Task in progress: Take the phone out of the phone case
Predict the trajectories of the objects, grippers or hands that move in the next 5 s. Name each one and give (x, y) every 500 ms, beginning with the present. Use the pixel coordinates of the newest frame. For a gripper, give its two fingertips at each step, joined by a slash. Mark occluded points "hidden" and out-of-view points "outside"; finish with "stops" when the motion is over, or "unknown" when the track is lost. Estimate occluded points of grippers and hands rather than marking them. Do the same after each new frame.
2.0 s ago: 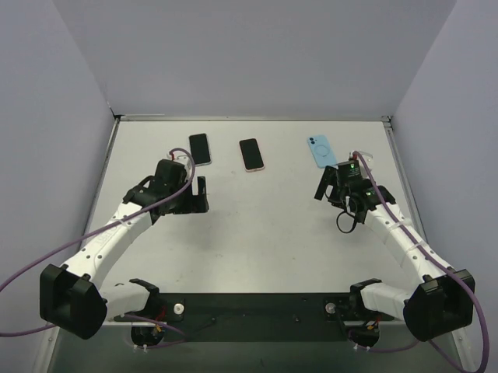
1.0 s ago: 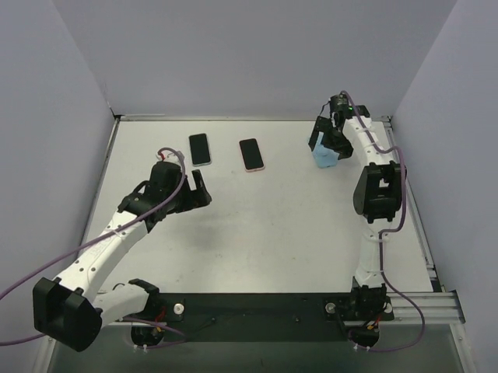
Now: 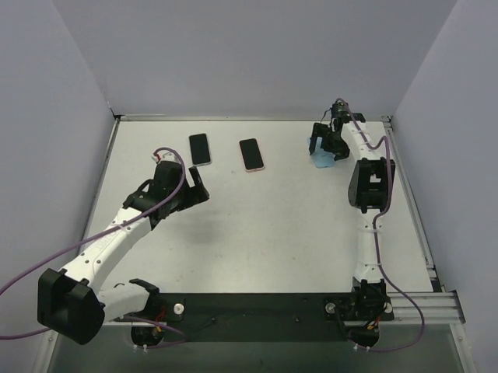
light blue phone case: (321, 151) (319, 153) (318, 167) (308, 197) (296, 219) (290, 225) (282, 225) (274, 225) (263, 224) hidden hidden
teal phone: (321, 151) (319, 153) (318, 167) (308, 197) (296, 219) (290, 225) (282, 225) (274, 225) (263, 224) hidden hidden
robot's left gripper: (183, 202)/(207, 194) (184, 205)/(207, 196) (183, 197)/(204, 184) (224, 210)/(242, 196) (262, 222)/(279, 210) (275, 225)/(288, 216) (285, 221)/(287, 219) (266, 214)/(268, 213) (254, 214)/(257, 213) (254, 214)/(256, 212) (257, 210)/(261, 207)
robot's right gripper: (310, 154)/(333, 160) (309, 162)/(326, 163) (307, 171)/(324, 177) (297, 204)/(314, 212) (288, 228)/(304, 234) (284, 235)/(300, 239) (281, 238)/(298, 242) (274, 222)/(296, 219) (259, 233)/(277, 225) (260, 235)/(266, 232) (267, 229)/(270, 228)

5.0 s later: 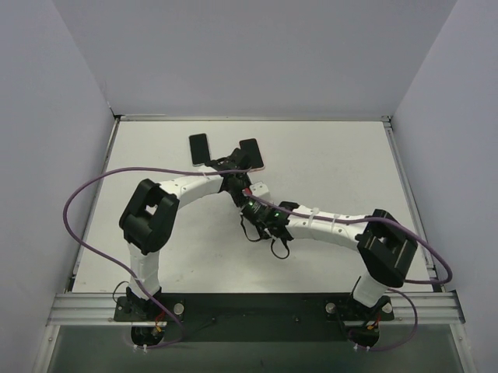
light blue phone case: hidden (276, 206) (279, 190) (266, 178) (261, 180) (255, 182) (254, 181) (253, 181) (250, 175) (247, 172) (245, 159)
teal phone: hidden (275, 206) (278, 190) (266, 178) (261, 180) (255, 182) (254, 181) (253, 181) (250, 175) (247, 172) (245, 159)
robot's left gripper: (257, 210)/(261, 207) (260, 193)/(272, 183) (247, 185)/(255, 175) (259, 180)/(262, 171) (262, 178)/(264, 173) (262, 178)/(264, 172) (261, 175)/(263, 170) (260, 174)/(260, 172) (255, 169)/(255, 167) (253, 165)/(253, 164) (250, 151)/(249, 149)
robot's right gripper: (267, 229)/(270, 228) (279, 217)/(282, 217) (282, 201)/(285, 202) (270, 191)/(271, 192) (262, 189)/(263, 190) (258, 195)/(258, 196) (259, 194)/(259, 196) (259, 194)/(259, 197) (265, 192)/(267, 198) (261, 185)/(261, 186) (261, 170)/(260, 172)

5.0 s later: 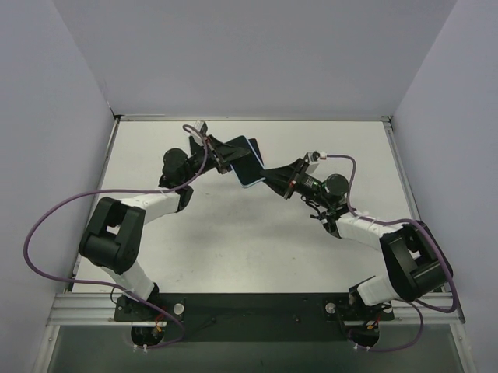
light blue phone case: (245, 161) (240, 126) (228, 98) (226, 83) (233, 94) (242, 107) (240, 118) (256, 157) (277, 178) (303, 191) (283, 211)
teal phone: (245, 161) (240, 126) (228, 98) (226, 83) (233, 94) (242, 107) (240, 118) (256, 156) (277, 177) (301, 191) (282, 211)
robot's left gripper: (250, 152)/(250, 151) (245, 116)/(244, 114) (229, 86)/(228, 84) (227, 70)/(225, 68) (237, 81)/(235, 79) (249, 95)/(247, 93) (250, 109)/(248, 107) (271, 161)/(268, 147) (273, 196)/(273, 181) (270, 208)/(273, 193) (253, 214)/(267, 202)
robot's right gripper: (262, 171)/(261, 173) (262, 133)/(260, 135) (252, 99)/(249, 102) (254, 86)/(249, 89) (260, 102)/(258, 105) (255, 124)/(256, 127) (245, 140)/(245, 142) (262, 171)/(263, 174) (285, 189)/(286, 191) (304, 201)/(307, 202) (289, 223)/(292, 222)

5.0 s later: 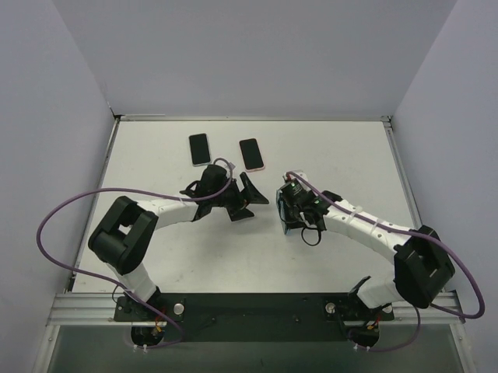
light blue phone case: (283, 211) (275, 210) (271, 208) (271, 207) (272, 207) (272, 207) (279, 204) (321, 173) (359, 176) (363, 180) (365, 180)
teal phone: (282, 211) (273, 210) (270, 208) (270, 207) (270, 207) (269, 207) (263, 206) (249, 196) (206, 185) (169, 188) (161, 193)
robot's left gripper: (253, 214)/(268, 202) (252, 222)/(266, 209) (255, 219)/(269, 211) (255, 220)/(269, 214) (259, 217)/(271, 214) (265, 216)/(271, 215) (261, 215)/(263, 215) (244, 202)/(245, 202) (202, 192)/(203, 191) (168, 194)/(169, 193) (162, 200)/(163, 199)
robot's right gripper: (289, 223)/(292, 222) (278, 226)/(281, 226) (272, 225)/(275, 224) (271, 224)/(274, 224) (271, 224)/(274, 223) (271, 223)/(274, 223) (280, 222)/(283, 222) (319, 181)/(322, 183) (358, 173)/(362, 182) (364, 172)/(377, 196) (282, 145)/(306, 154)

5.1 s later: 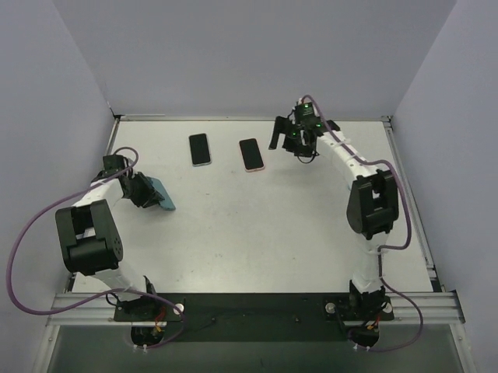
phone in pink case: (251, 155) (251, 155) (251, 155) (250, 155) (257, 167) (267, 193) (261, 208) (261, 214) (260, 209) (256, 183) (254, 179)
robot's left gripper: (160, 202)/(163, 198) (145, 215)/(162, 200) (146, 202)/(163, 187) (147, 198)/(163, 183) (167, 197)/(184, 183) (222, 215)/(235, 201) (244, 214)/(255, 201) (256, 209)/(259, 206) (256, 204)/(257, 202) (254, 174)/(255, 172) (252, 169)/(252, 167)
robot's right gripper: (272, 148)/(296, 155) (254, 163)/(279, 164) (240, 164)/(263, 165) (245, 167)/(262, 166) (254, 176)/(271, 177) (261, 207)/(277, 210) (254, 220)/(270, 223) (255, 225)/(271, 229) (262, 215)/(283, 221) (264, 193)/(271, 202) (261, 184)/(262, 191)

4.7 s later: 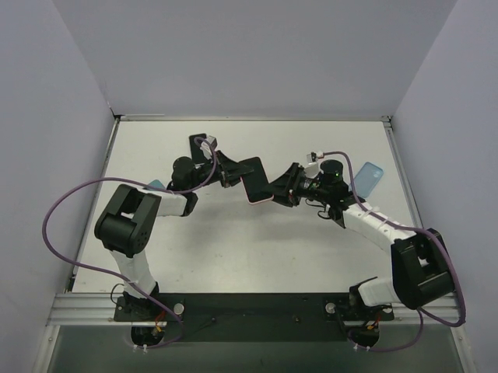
phone in pink case: (255, 180) (253, 178) (251, 177) (247, 161) (239, 141) (233, 127) (229, 120) (222, 116) (220, 116) (222, 125) (221, 132)
robot's left gripper: (254, 171)/(253, 169) (251, 170)/(251, 168) (249, 168)/(248, 166) (244, 159)/(244, 158) (238, 127)/(237, 126) (231, 111)/(230, 109) (227, 104)/(225, 103) (223, 99)/(221, 98) (220, 99)/(218, 97) (221, 109)/(220, 107) (219, 117)/(217, 115)
robot's right gripper: (262, 188)/(264, 194) (266, 186)/(266, 192) (266, 187)/(266, 189) (264, 176)/(264, 179) (259, 149)/(257, 152) (248, 142)/(246, 145) (245, 137)/(243, 140) (237, 137)/(236, 139) (236, 135)/(237, 137) (232, 143)/(233, 145) (221, 146)/(221, 147)

